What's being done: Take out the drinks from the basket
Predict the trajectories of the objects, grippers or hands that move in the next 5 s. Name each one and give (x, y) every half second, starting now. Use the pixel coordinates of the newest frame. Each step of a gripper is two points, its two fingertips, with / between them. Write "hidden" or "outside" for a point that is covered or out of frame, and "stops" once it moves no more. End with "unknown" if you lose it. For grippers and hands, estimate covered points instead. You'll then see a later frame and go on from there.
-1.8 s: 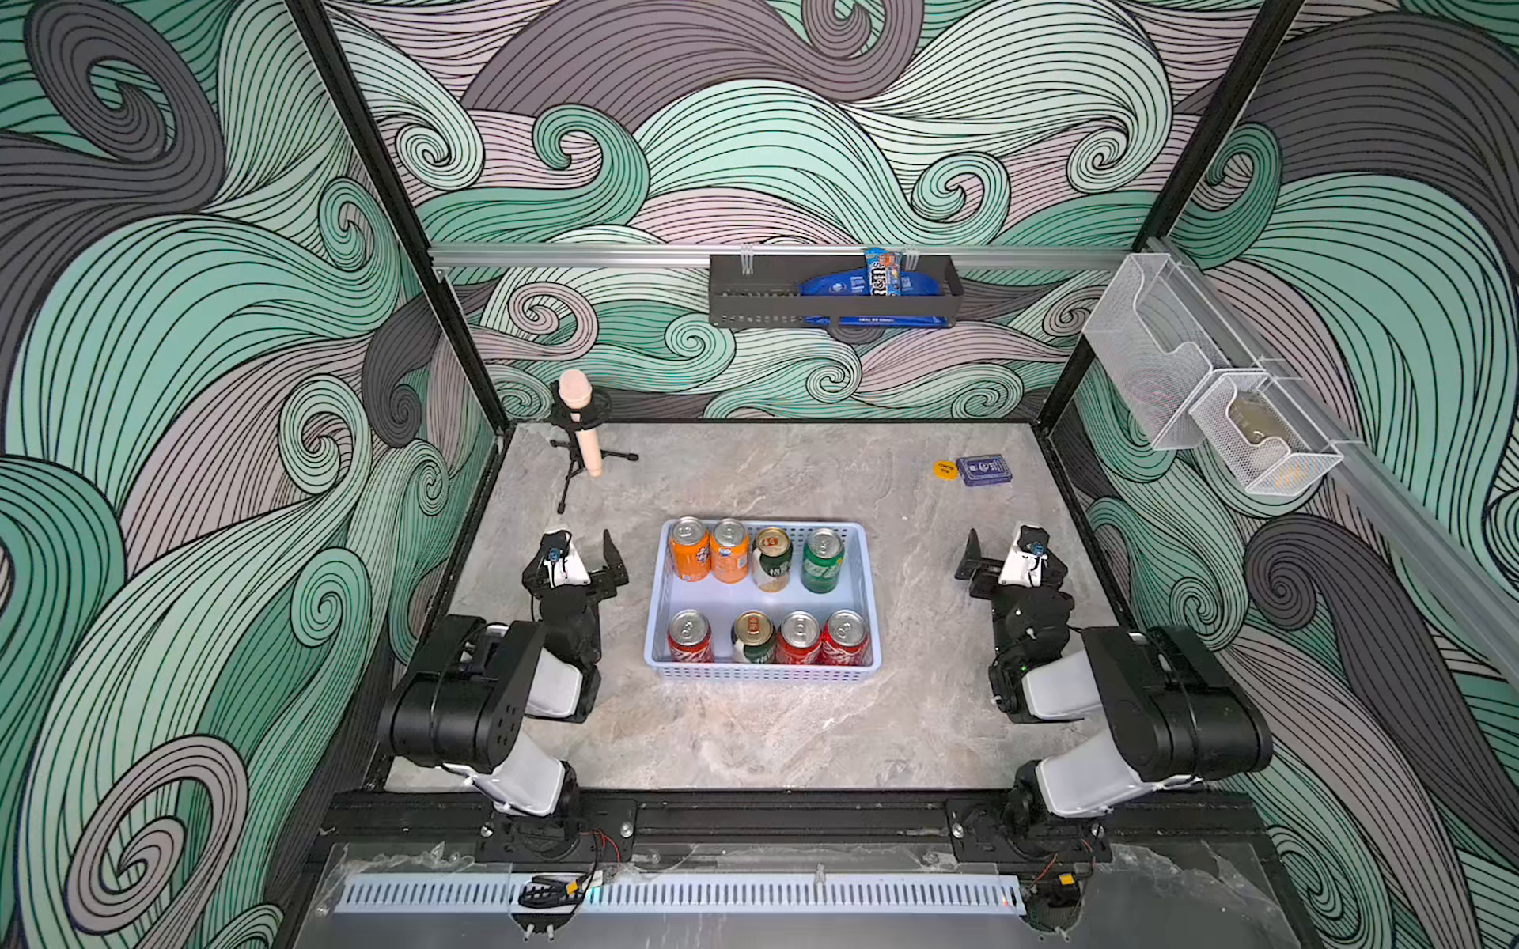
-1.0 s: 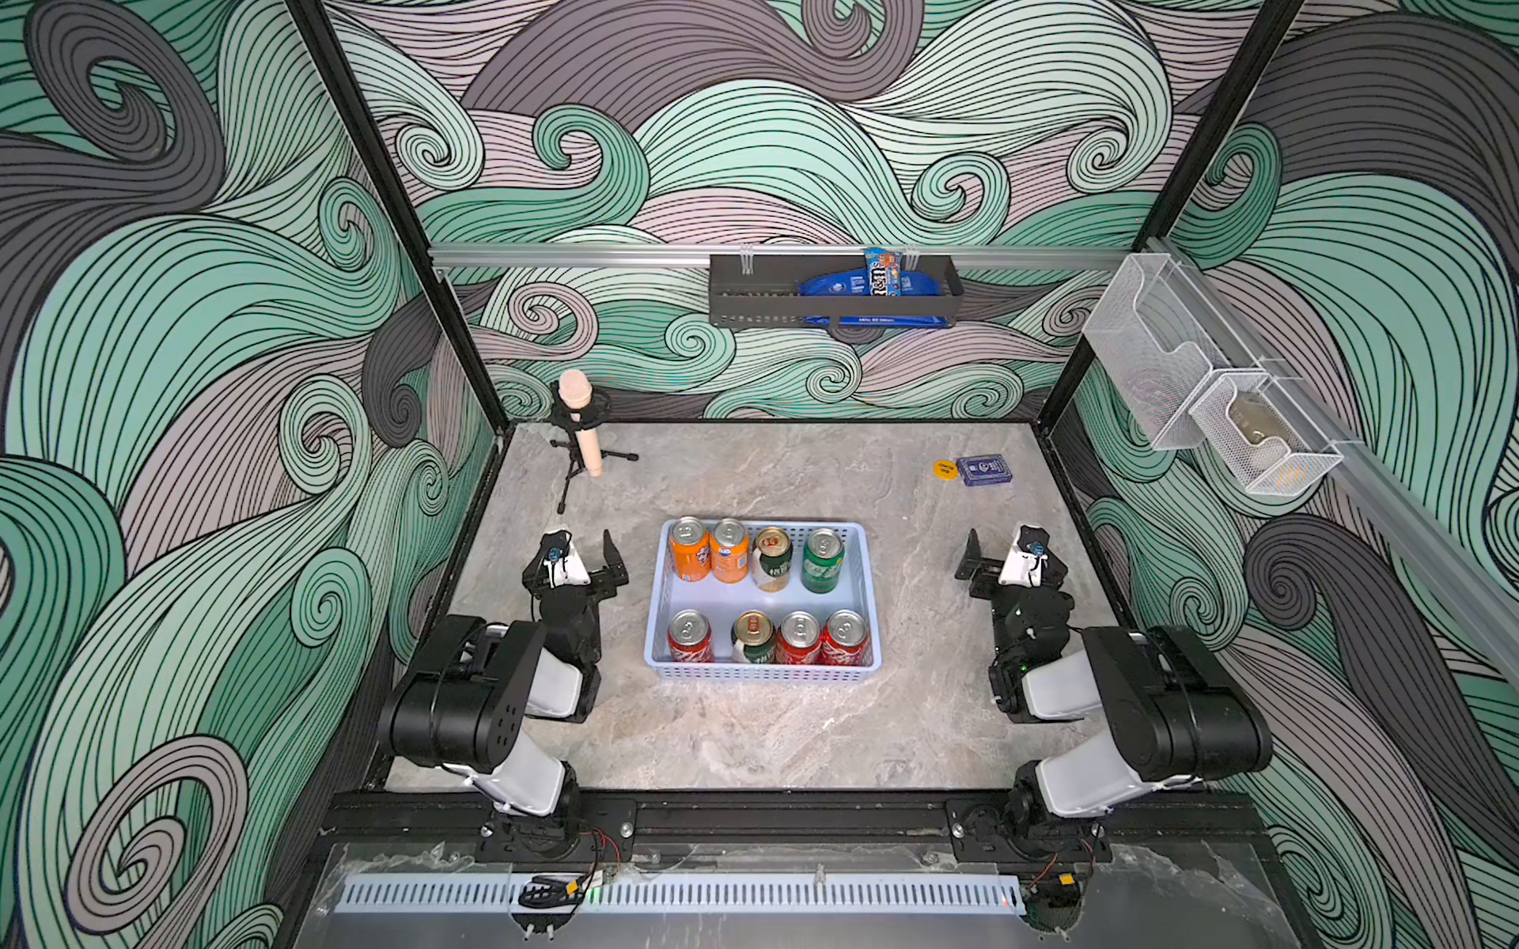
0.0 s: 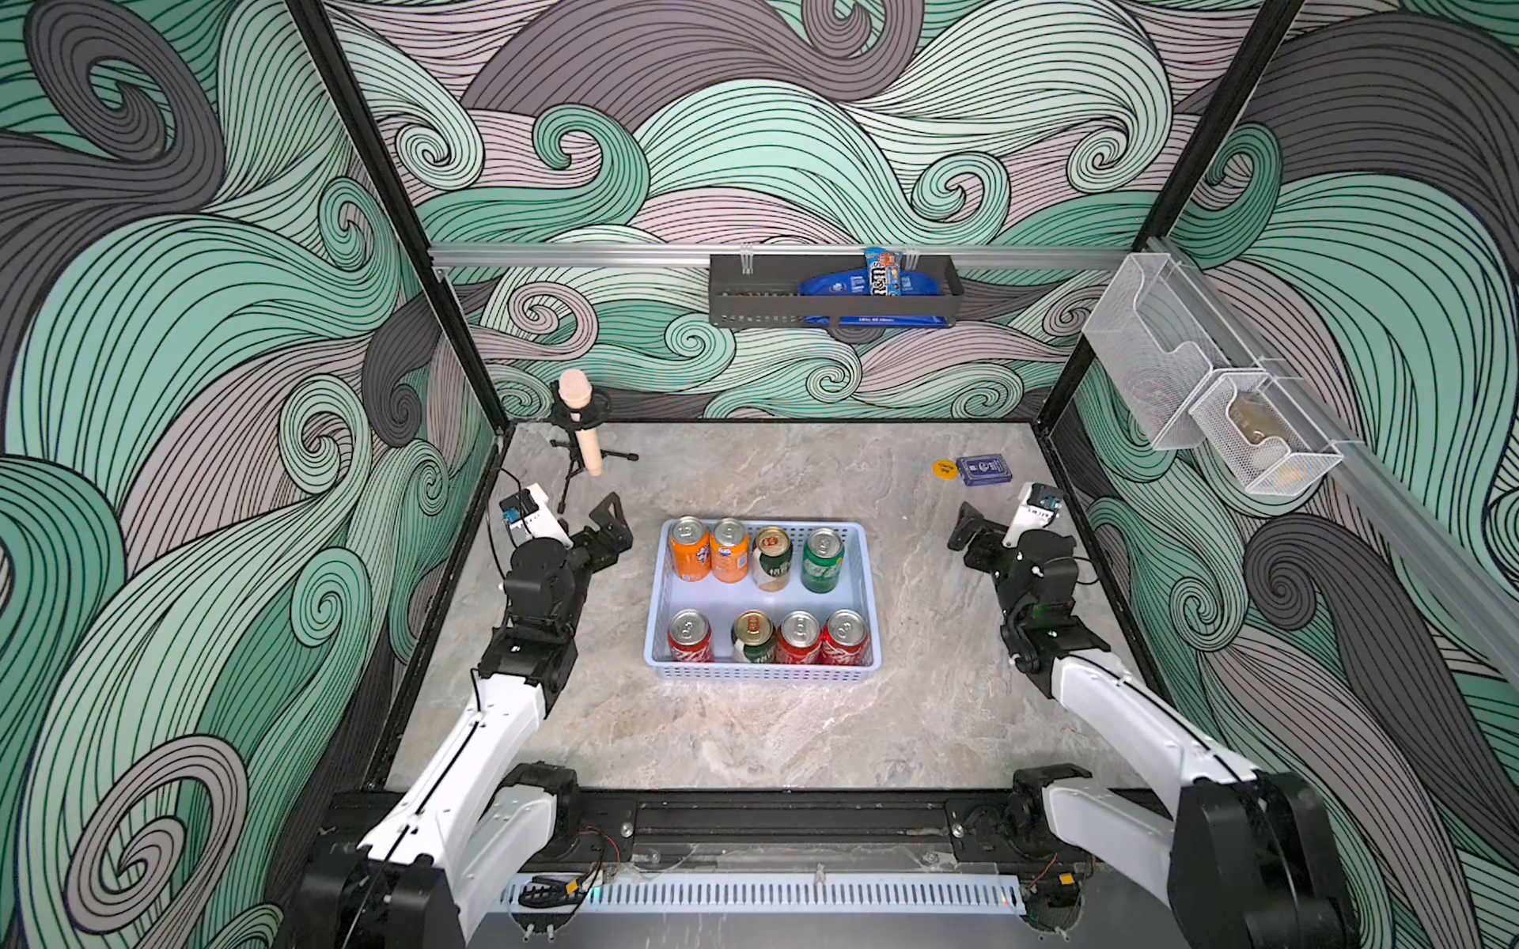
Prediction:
robot's left gripper: (567, 522)/(616, 497) (619, 566)/(663, 547) (644, 576)/(688, 560) (664, 596)/(711, 583) (678, 602)/(728, 594) (682, 594)/(731, 586) (685, 583)/(733, 575) (683, 584)/(731, 576) (682, 584)/(731, 577) (678, 583)/(728, 577) (669, 579)/(722, 573)
robot's right gripper: (961, 506)/(1020, 524) (878, 540)/(933, 542) (847, 585)/(899, 579) (809, 603)/(862, 587) (796, 629)/(849, 606) (818, 638)/(873, 612) (822, 648)/(874, 619) (824, 652)/(871, 622) (821, 642)/(866, 615) stops

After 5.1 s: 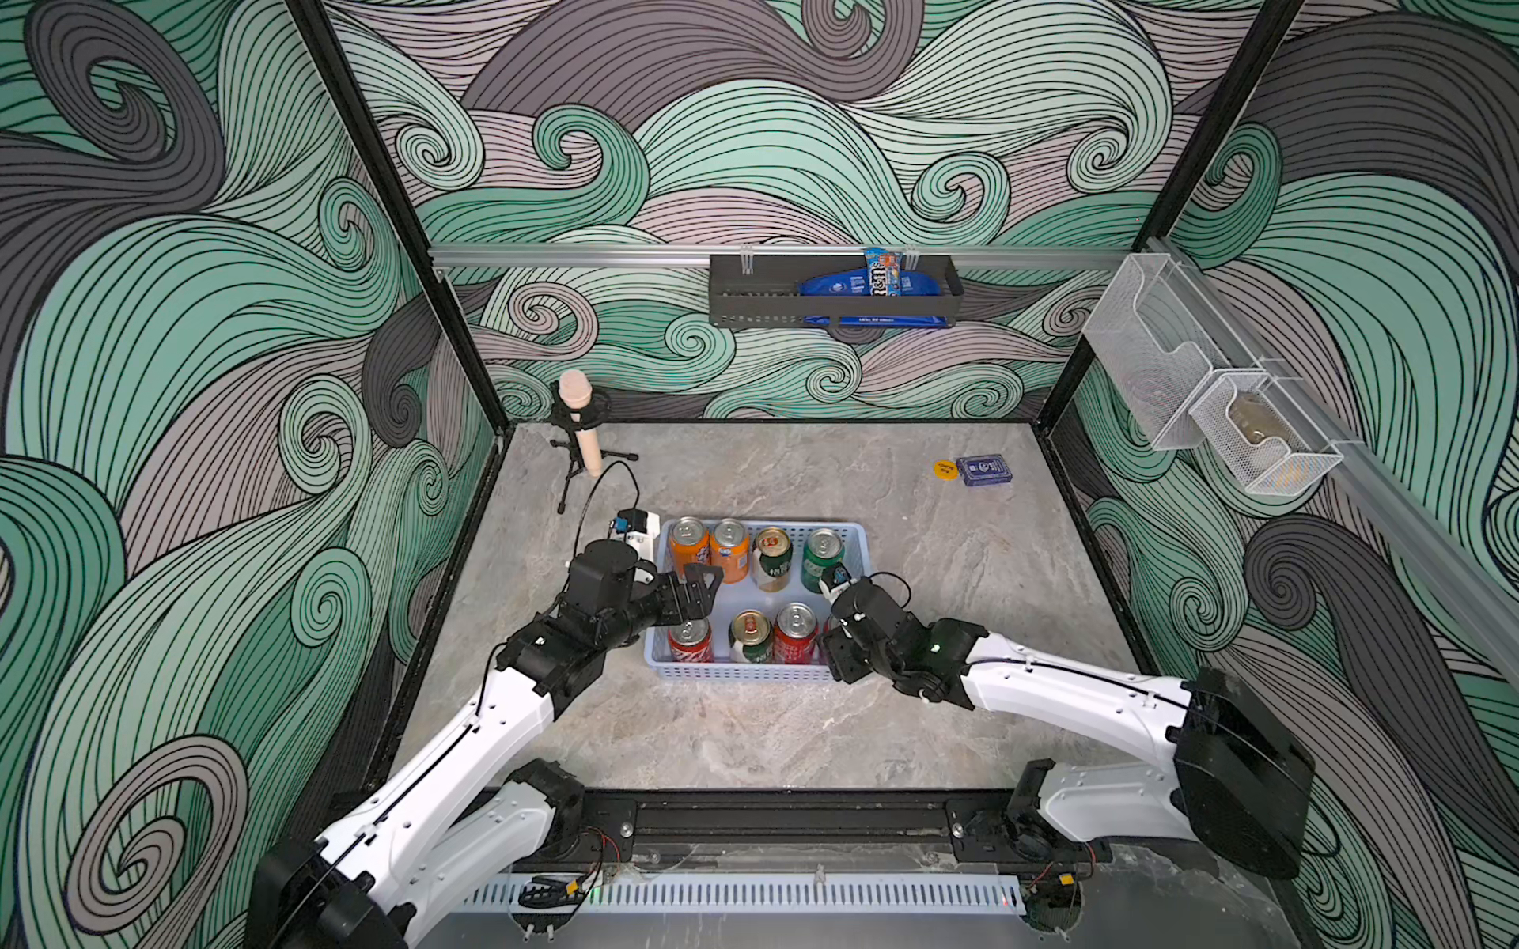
red cola can: (843, 641) (845, 640) (847, 633) (851, 618) (859, 599) (871, 589) (885, 586) (898, 590) (902, 616) (904, 637) (904, 642)
robot's left gripper: (669, 579)/(721, 573) (670, 580)/(722, 573) (672, 581)/(723, 574) (680, 581)/(728, 572) (695, 586)/(741, 578) (727, 593)/(771, 592) (756, 597)/(802, 602) (750, 592)/(798, 596) (717, 572)/(769, 573) (666, 568)/(722, 561) (638, 572)/(696, 560)
robot's right gripper: (822, 643)/(859, 623) (828, 640)/(866, 621) (831, 631)/(869, 613) (836, 613)/(875, 597) (846, 592)/(886, 577) (856, 582)/(897, 567) (874, 579)/(917, 565) (885, 583)/(928, 571) (892, 609)/(936, 599) (888, 626)/(931, 620) (883, 639)/(925, 634)

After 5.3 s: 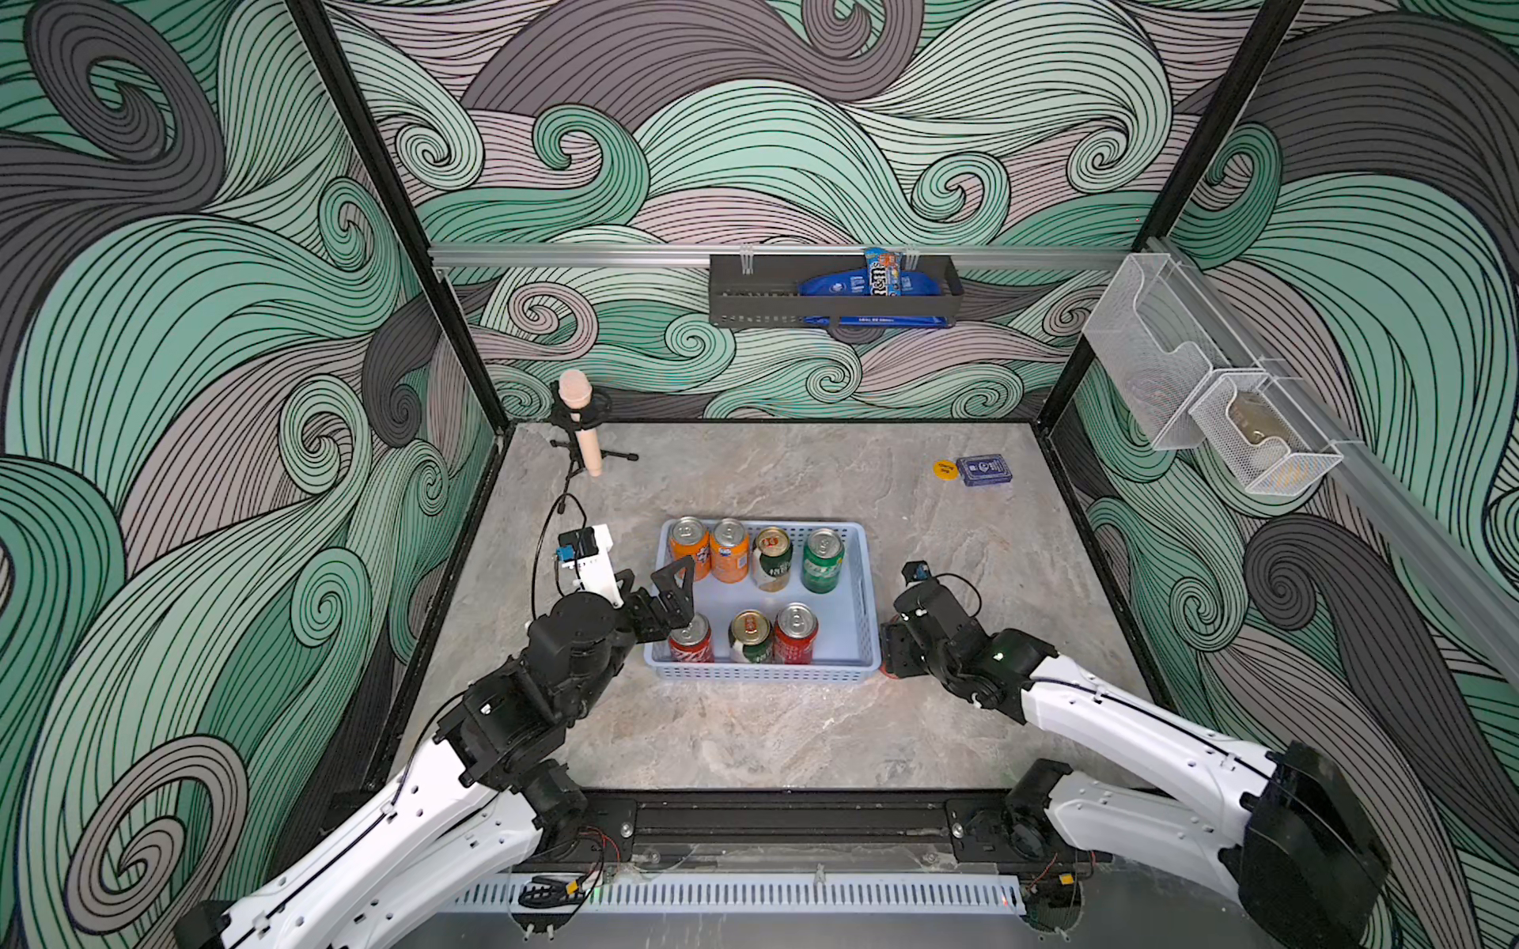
robot's left gripper: (633, 573)/(692, 560) (632, 577)/(690, 564) (632, 577)/(691, 565) (635, 579)/(695, 567) (638, 574)/(699, 563) (650, 547)/(703, 536) stops
robot's right gripper: (881, 638)/(923, 633) (878, 637)/(933, 631) (878, 633)/(936, 628) (862, 596)/(923, 591) (859, 562)/(919, 556) (813, 551)/(866, 539) (809, 552)/(859, 541) stops

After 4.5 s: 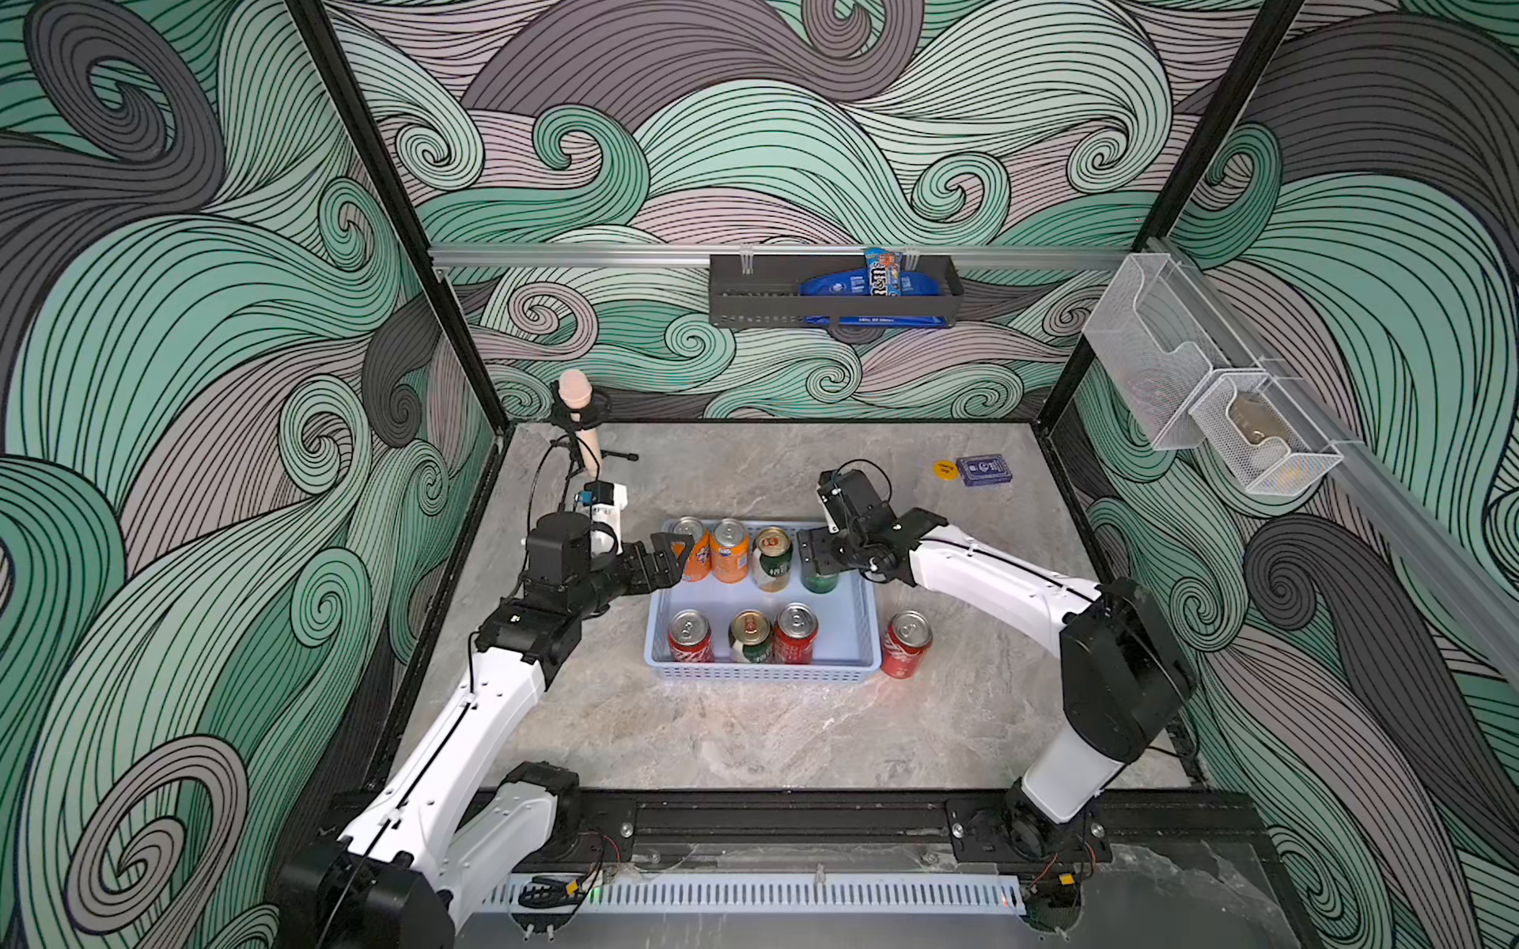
green soda can: (821, 560) (821, 561) (821, 563) (821, 565) (827, 569) (825, 568) (825, 565) (828, 562) (828, 550) (852, 533) (883, 525)
robot's left gripper: (642, 547)/(691, 540) (644, 548)/(692, 541) (644, 550)/(693, 543) (645, 550)/(693, 544) (650, 552)/(697, 546) (659, 554)/(702, 545) (686, 547)/(727, 539) (707, 551)/(750, 544) (713, 543)/(755, 536) stops
robot's right gripper: (801, 552)/(851, 542) (799, 551)/(847, 543) (800, 560)/(847, 553) (806, 567)/(843, 561) (815, 576)/(853, 569) (813, 568)/(851, 561) (813, 564)/(851, 556) (816, 567)/(854, 559) (817, 554)/(855, 545) (840, 534)/(880, 527) (872, 523)/(914, 519)

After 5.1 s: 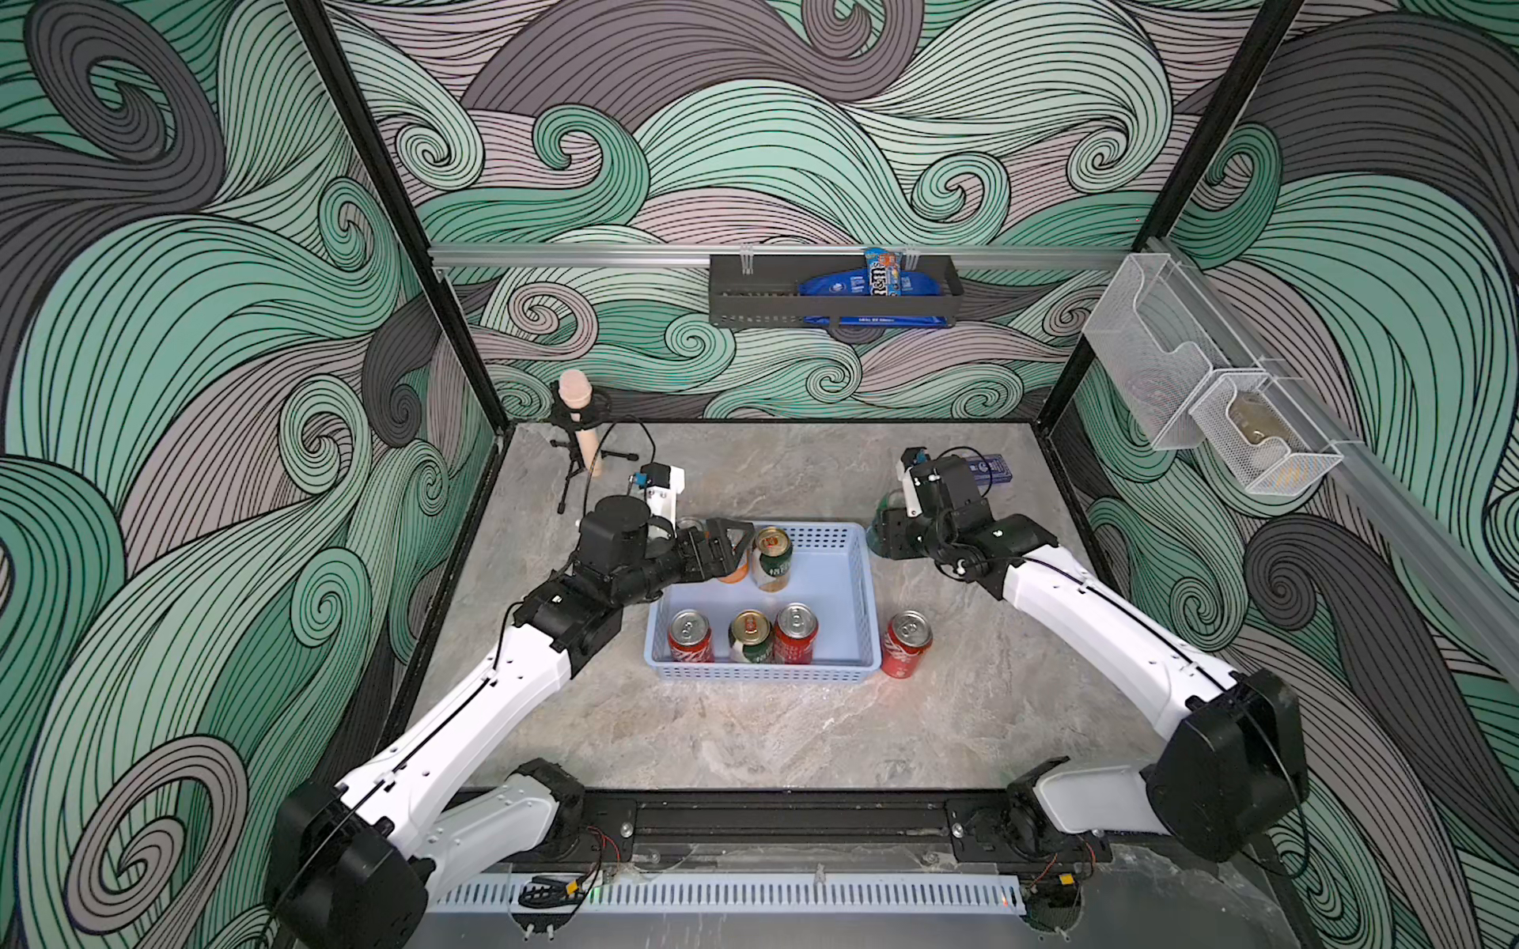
green soda can: (890, 524) (892, 554) (890, 568) stops
robot's left gripper: (704, 536)/(752, 529) (668, 535)/(717, 525) (655, 545)/(706, 534) (651, 553)/(701, 542) (648, 554)/(699, 544) (647, 554)/(698, 544) (638, 555)/(690, 544) (620, 549)/(672, 536) stops
robot's right gripper: (876, 526)/(917, 522) (877, 554)/(917, 551) (875, 569)/(914, 569) (873, 571)/(911, 571) (870, 570)/(916, 571) (870, 559)/(926, 561) (868, 531)/(925, 533) (841, 513)/(895, 508) (786, 539)/(834, 525) (779, 551)/(825, 535) (765, 565)/(811, 547)

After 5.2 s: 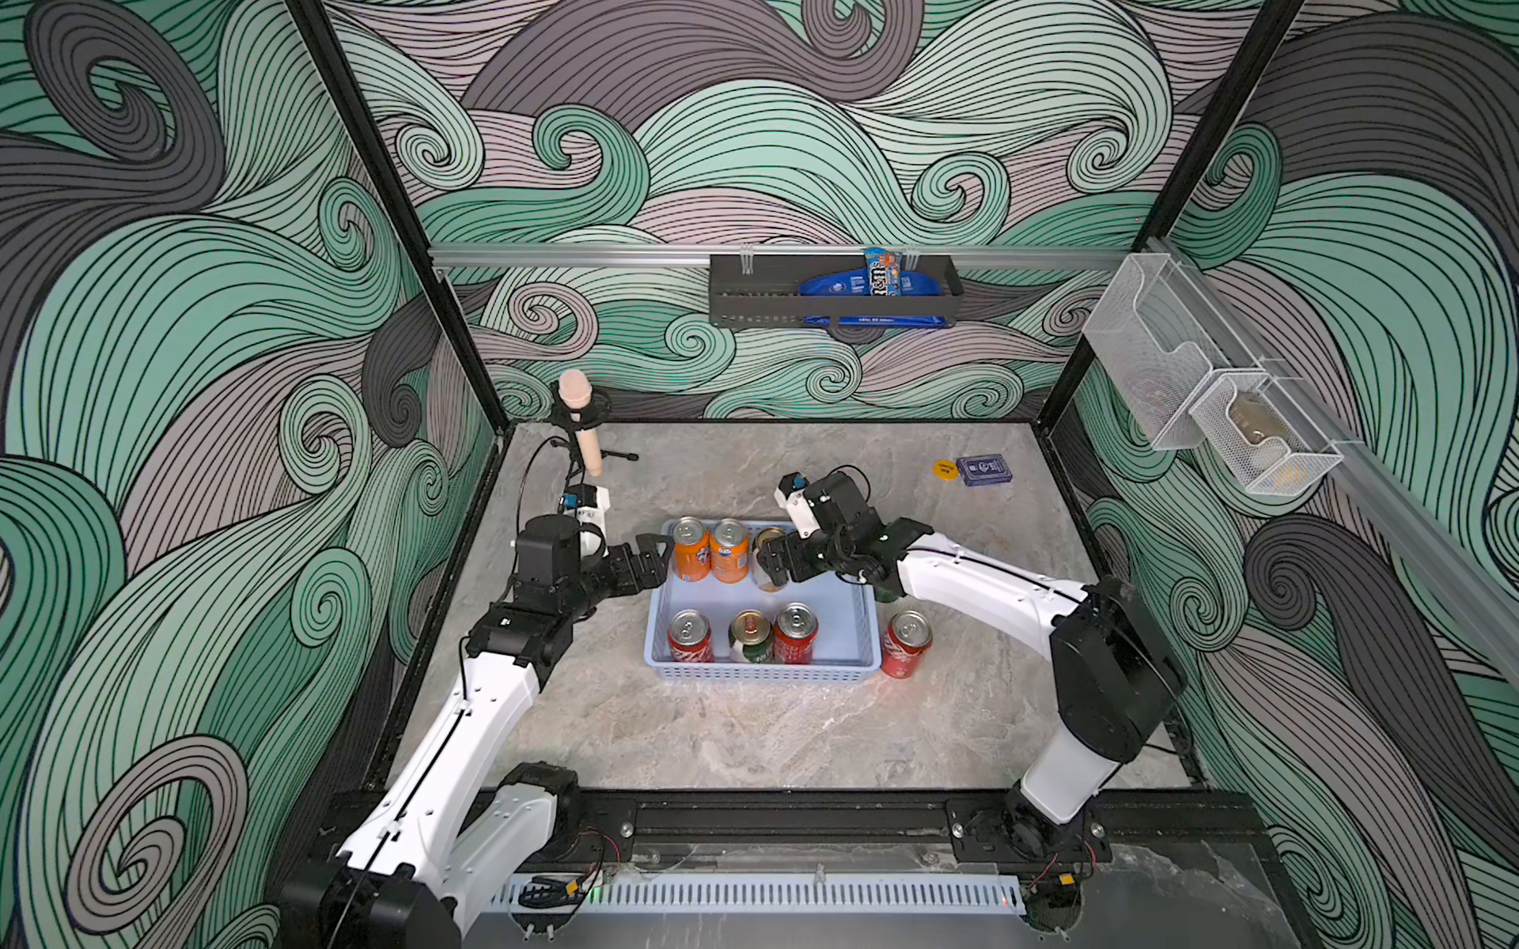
green and cream can with gold top: (771, 560) (771, 560) (771, 560) (775, 560) (793, 566) (796, 552) (808, 537) (818, 507) (831, 493) stops
robot's left gripper: (620, 550)/(672, 541) (630, 548)/(679, 539) (632, 548)/(681, 540) (634, 549)/(682, 541) (639, 550)/(686, 542) (655, 490)/(698, 487) (686, 497)/(723, 499) (701, 503)/(737, 507) (693, 502)/(732, 504) (673, 495)/(719, 496) (667, 493)/(714, 493)
robot's right gripper: (759, 560)/(804, 541) (754, 561)/(800, 543) (750, 562)/(794, 545) (758, 563)/(792, 550) (778, 571)/(813, 558) (784, 553)/(819, 541) (796, 538)/(833, 528) (802, 502)/(839, 493) (816, 491)/(853, 485) stops

